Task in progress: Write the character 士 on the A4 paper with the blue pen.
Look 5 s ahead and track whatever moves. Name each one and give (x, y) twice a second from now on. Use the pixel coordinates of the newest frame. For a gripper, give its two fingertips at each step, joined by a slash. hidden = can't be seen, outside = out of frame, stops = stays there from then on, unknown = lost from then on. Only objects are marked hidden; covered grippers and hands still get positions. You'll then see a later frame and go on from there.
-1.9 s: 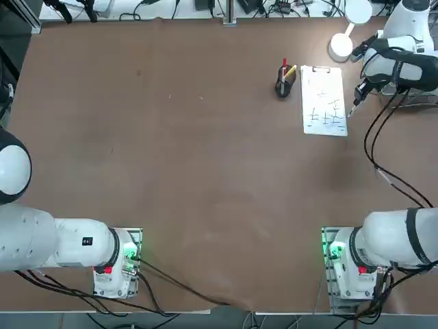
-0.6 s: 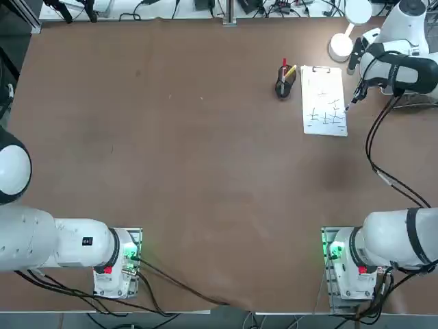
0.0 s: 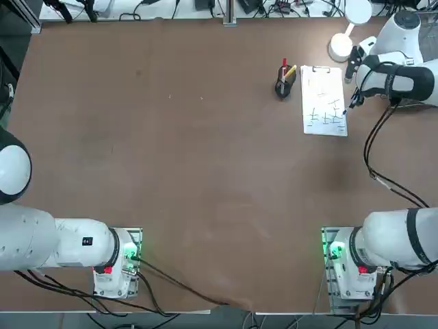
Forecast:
blue pen: (350, 106) (350, 107) (350, 108) (351, 110) (351, 111) (351, 113) (351, 114) (351, 115) stops
right gripper: (350, 104)/(353, 107) (349, 106)/(353, 109) (349, 107)/(353, 110) (349, 109)/(352, 112) (350, 110)/(352, 114) (350, 112)/(353, 115) (350, 113)/(353, 117) (350, 115)/(353, 119) stops

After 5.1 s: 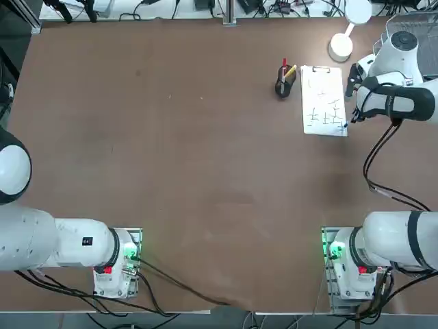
blue pen: (351, 119) (351, 117) (354, 100) (357, 83) (361, 66) (343, 48) (322, 36) (307, 39) (300, 46) (296, 55) (296, 66)
right gripper: (351, 119)/(354, 122) (350, 116)/(353, 119) (354, 98)/(357, 101) (357, 80)/(360, 83) (361, 62)/(364, 65) (342, 46)/(345, 48) (321, 33)/(325, 35) (306, 36)/(310, 38) (299, 44)/(303, 46) (295, 51)/(300, 53) (296, 62)/(301, 64)

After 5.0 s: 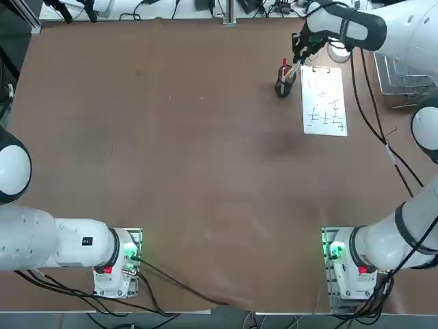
blue pen: (296, 66) (295, 72) (291, 72) (290, 74) stops
right gripper: (296, 62)/(301, 64) (295, 66)/(300, 67) (290, 67)/(296, 69) (287, 73)/(292, 75) (286, 72)/(298, 73) (285, 71)/(304, 71) (306, 41)/(326, 42) (330, 15)/(351, 19) (358, 7)/(381, 13) (381, 12)/(406, 18) (388, 23)/(413, 29)

